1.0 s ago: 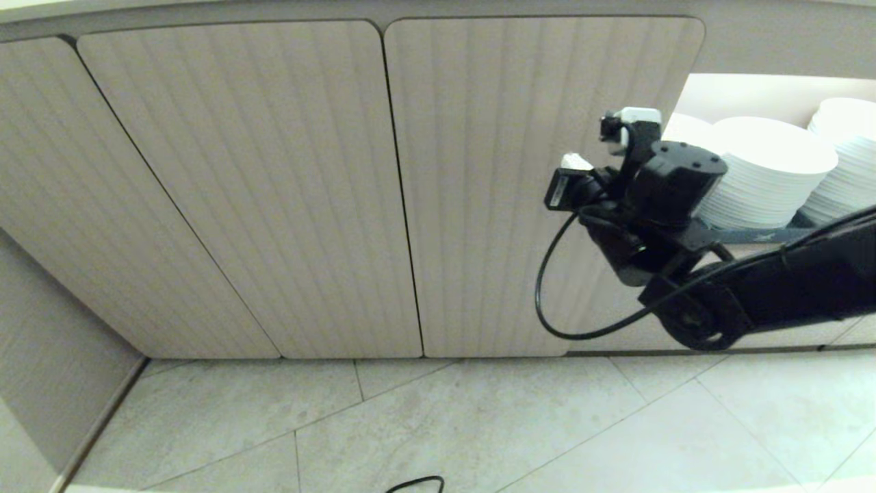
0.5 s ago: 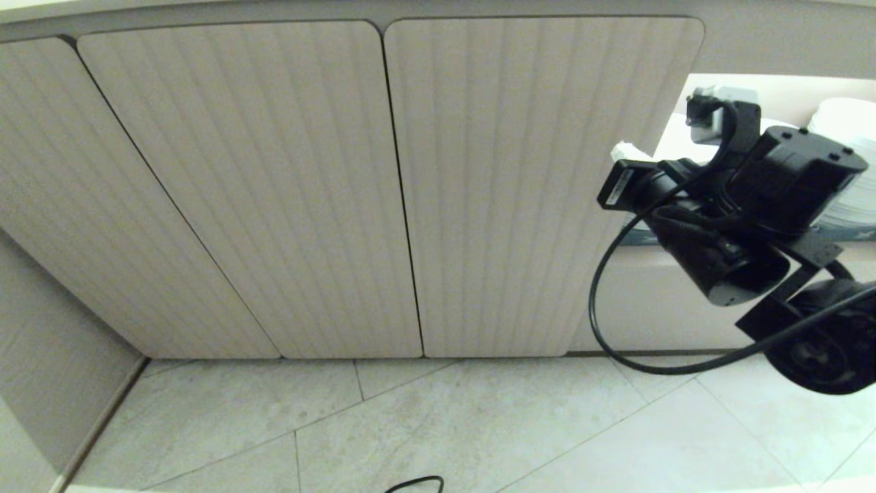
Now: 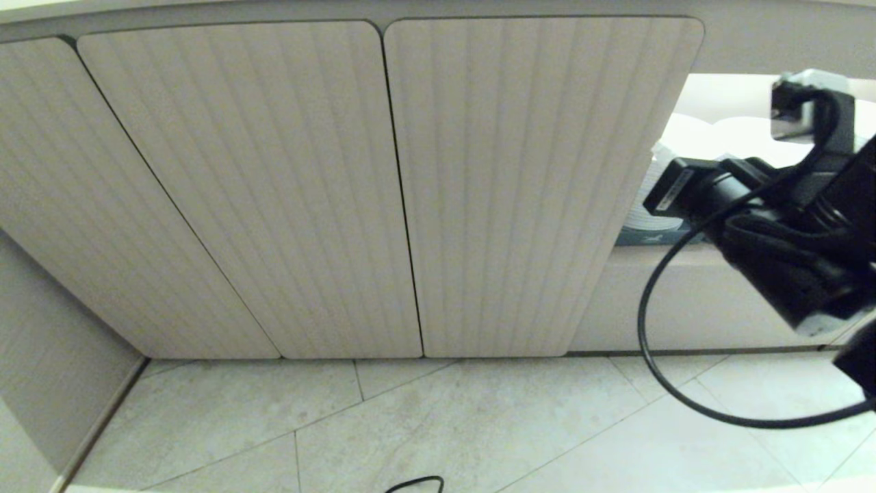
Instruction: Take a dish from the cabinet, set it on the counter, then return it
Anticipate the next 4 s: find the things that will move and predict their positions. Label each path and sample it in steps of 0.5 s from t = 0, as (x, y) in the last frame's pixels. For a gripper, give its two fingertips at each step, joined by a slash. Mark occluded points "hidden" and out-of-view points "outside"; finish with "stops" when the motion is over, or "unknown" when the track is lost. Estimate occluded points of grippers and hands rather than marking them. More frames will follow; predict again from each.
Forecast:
robot's right gripper: (657, 151)/(660, 152) (771, 203)/(774, 203) (846, 323)/(849, 323) (875, 402)/outside outside outside outside stops

